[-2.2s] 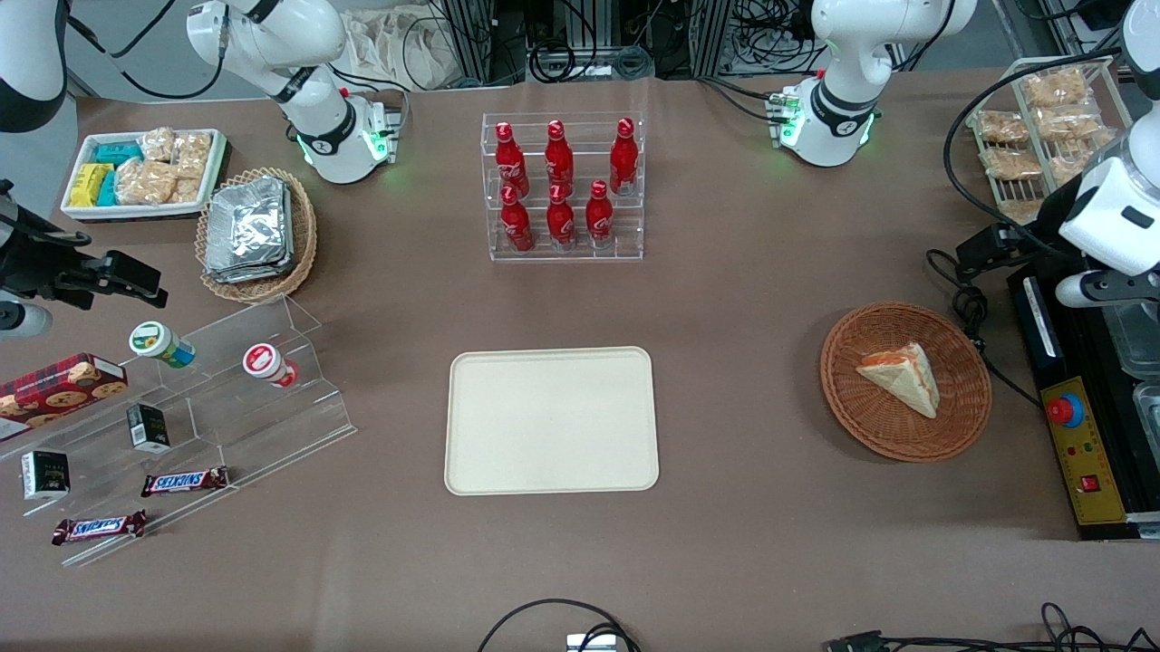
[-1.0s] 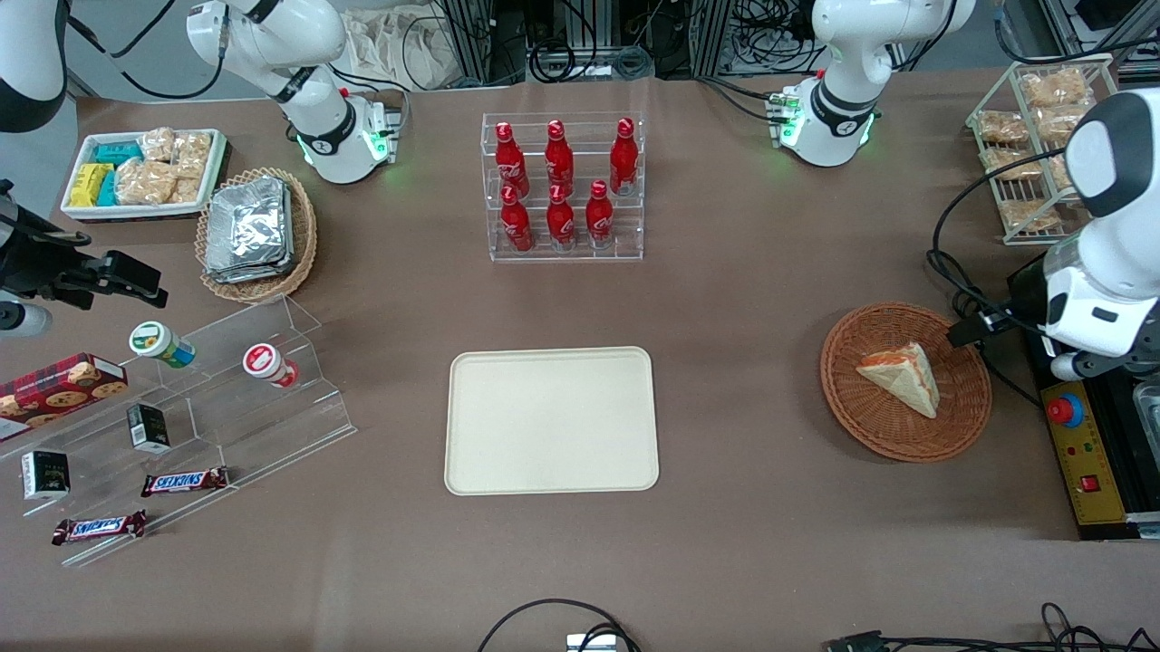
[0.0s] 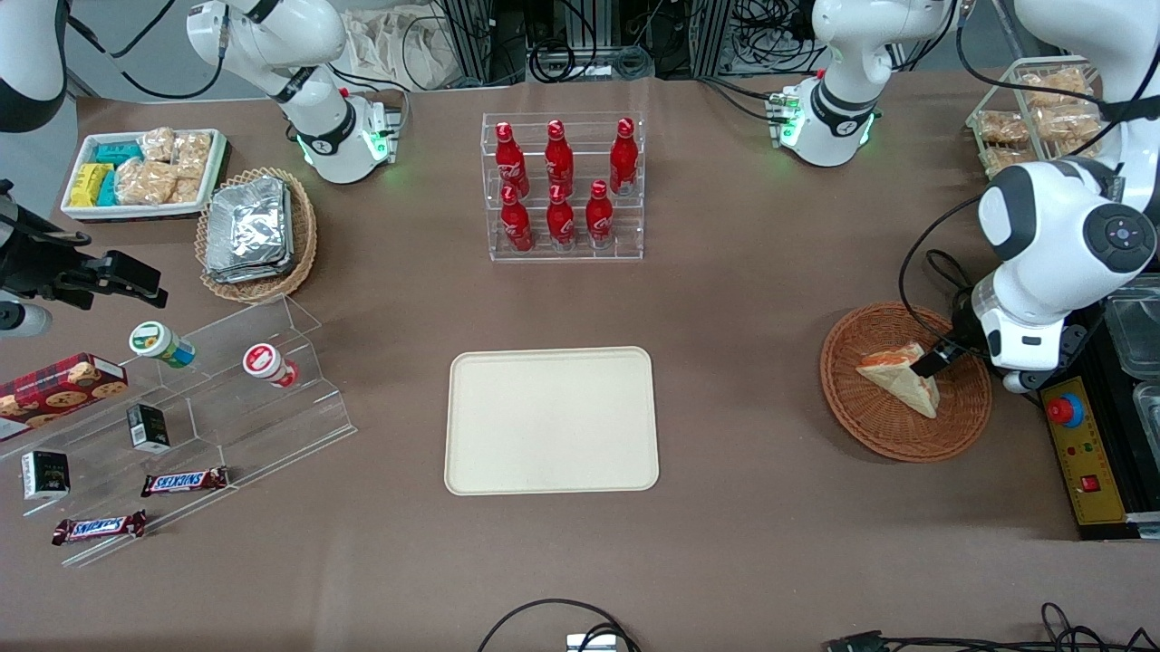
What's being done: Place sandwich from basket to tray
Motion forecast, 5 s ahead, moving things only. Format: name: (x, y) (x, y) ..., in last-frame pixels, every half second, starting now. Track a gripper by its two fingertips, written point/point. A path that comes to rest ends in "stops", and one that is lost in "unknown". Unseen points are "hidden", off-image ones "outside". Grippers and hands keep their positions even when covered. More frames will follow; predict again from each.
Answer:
triangular sandwich: (903, 377) (903, 377) (903, 377) (903, 377) (903, 380) (903, 382) (892, 386) (880, 390) (859, 399) (819, 409) (751, 422)
gripper: (917, 369)/(952, 337) (912, 381)/(940, 345) (901, 388)/(927, 352) (892, 389)/(916, 354) (887, 387)/(907, 359) (893, 377)/(903, 367) (898, 364)/(908, 361) (880, 367)/(890, 368) (863, 379)/(874, 380) (820, 383)/(831, 385) (741, 402)/(752, 403)

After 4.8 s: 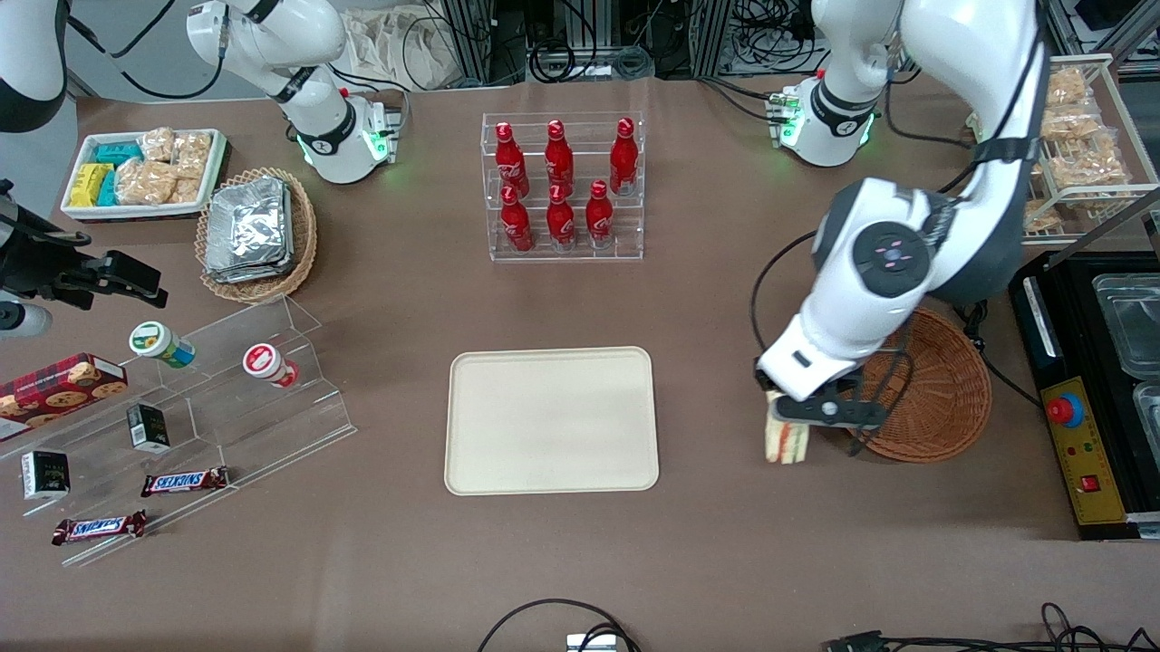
triangular sandwich: (787, 418) (696, 428) (652, 428) (617, 426) (606, 420) stops
gripper: (781, 395)/(793, 396) (692, 410)/(704, 410) (635, 407)/(645, 408) (617, 413)/(627, 414) (607, 407)/(616, 408) (597, 404)/(622, 406) (584, 408)/(633, 408) (610, 436)/(663, 429) (702, 467)/(760, 448) (789, 454)/(854, 437) (884, 413)/(957, 403)

